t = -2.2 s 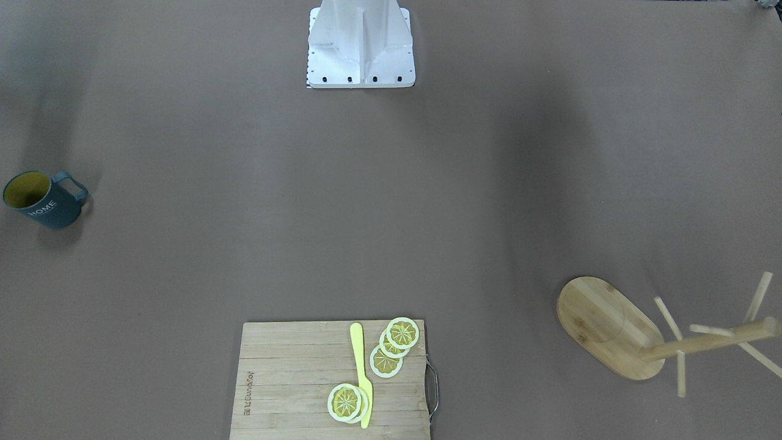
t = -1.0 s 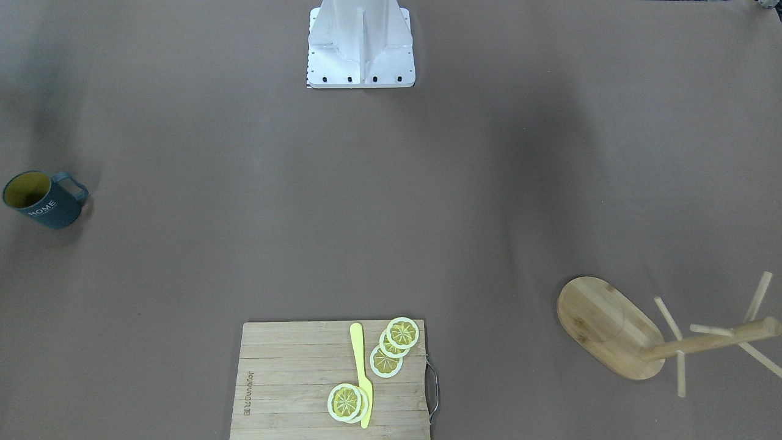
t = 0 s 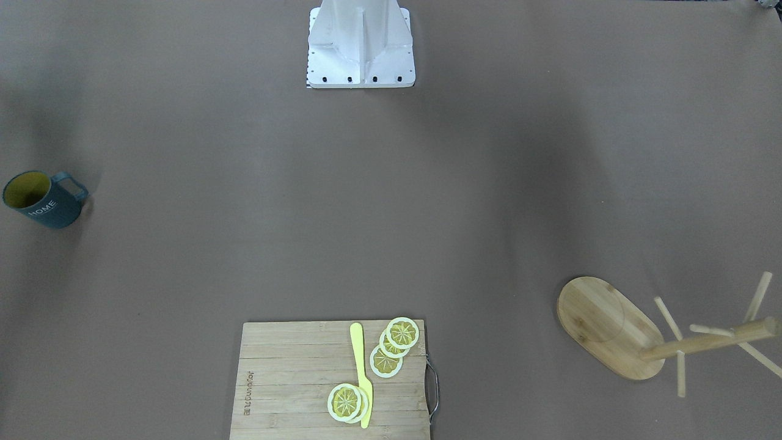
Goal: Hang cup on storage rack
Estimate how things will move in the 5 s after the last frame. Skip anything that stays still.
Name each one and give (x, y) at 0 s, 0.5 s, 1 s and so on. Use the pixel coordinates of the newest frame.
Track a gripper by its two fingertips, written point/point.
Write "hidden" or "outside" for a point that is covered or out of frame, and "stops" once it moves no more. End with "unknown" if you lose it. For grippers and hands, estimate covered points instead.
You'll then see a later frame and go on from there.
blue mug with yellow interior: (45, 199) (45, 199) (45, 199) (45, 199) (45, 199) (45, 199) (44, 199) (45, 198) (63, 199) (83, 201) (152, 194)
robot's right gripper: outside outside (7, 204)/outside (28, 208)/outside (24, 184)/outside (33, 185)/outside (29, 194)/outside (20, 196)/(17, 196) (26, 191)/(23, 191) (51, 188)/(49, 188) (132, 183)/(130, 183)

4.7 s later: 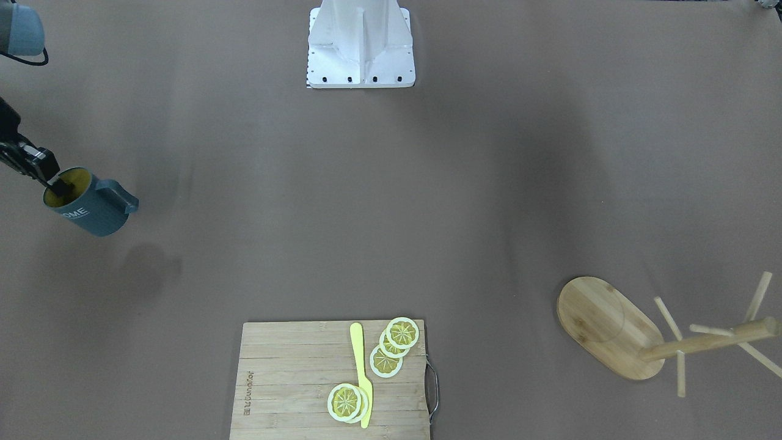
blue mug with yellow interior: (90, 202) (185, 189) (279, 177) (328, 184) (359, 193) stops
robot's left gripper: outside outside outside outside outside outside outside outside/(727, 169) (674, 195)/(627, 167) (573, 200)/(533, 172) (491, 206)/(456, 180)
robot's right gripper: (71, 188)/(69, 188) (175, 177)/(174, 176) (271, 155)/(269, 153) (335, 167)/(334, 165) (352, 169)/(350, 166) (359, 170)/(349, 157) (338, 180)/(308, 152) (255, 198)/(214, 174) (124, 208)/(71, 195) outside outside

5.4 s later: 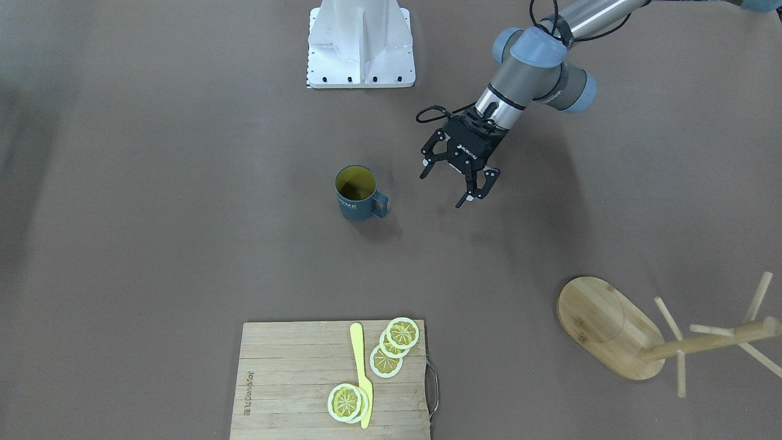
blue mug with yellow interior: (359, 193) (359, 193) (359, 193) (359, 193) (359, 193) (360, 194) (360, 195) (379, 203) (398, 210) (424, 221) (476, 243)
robot's left gripper: (457, 206)/(424, 179) (428, 212)/(399, 185) (415, 217)/(390, 193) (403, 220)/(381, 200) (395, 219)/(379, 205) (389, 218)/(378, 208) (383, 216)/(378, 212) (380, 214)/(378, 212) (391, 223)/(389, 221) (446, 236)/(444, 235) (480, 232)/(478, 232)

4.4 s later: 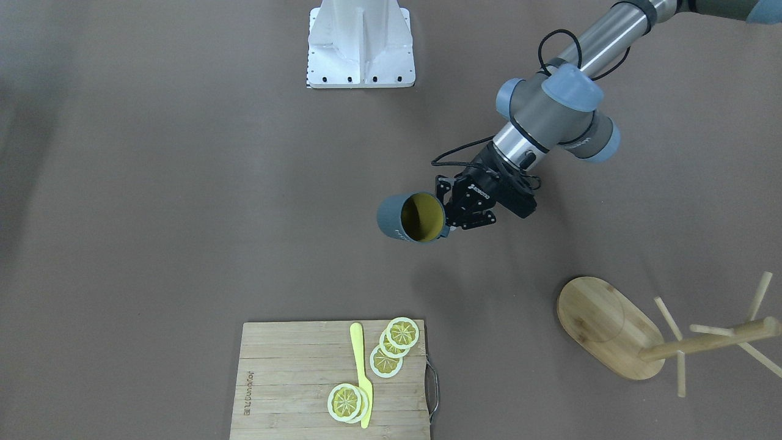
blue mug with yellow interior: (413, 216) (465, 239) (517, 261) (562, 279) (604, 297) (645, 314) (659, 316) (674, 319) (681, 323) stops
robot's left gripper: (434, 234)/(433, 233) (473, 232)/(472, 231) (504, 246)/(504, 247) (537, 279)/(538, 280) (565, 290)/(567, 291) (594, 293)/(597, 294) (615, 295)/(617, 296) (623, 299)/(626, 300) (629, 304)/(631, 305) (631, 306)/(634, 307) (631, 306)/(638, 309)

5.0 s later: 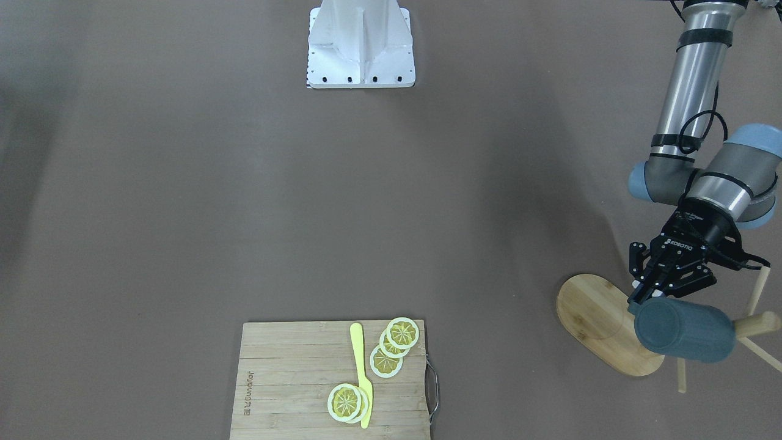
robot's left gripper: (632, 306)/(637, 309) (617, 294)/(658, 313) (615, 278)/(664, 297) (614, 232)/(659, 243) (607, 191)/(635, 186) (632, 181)/(638, 155) (692, 202)/(671, 168) (773, 236)/(726, 206) outside outside outside

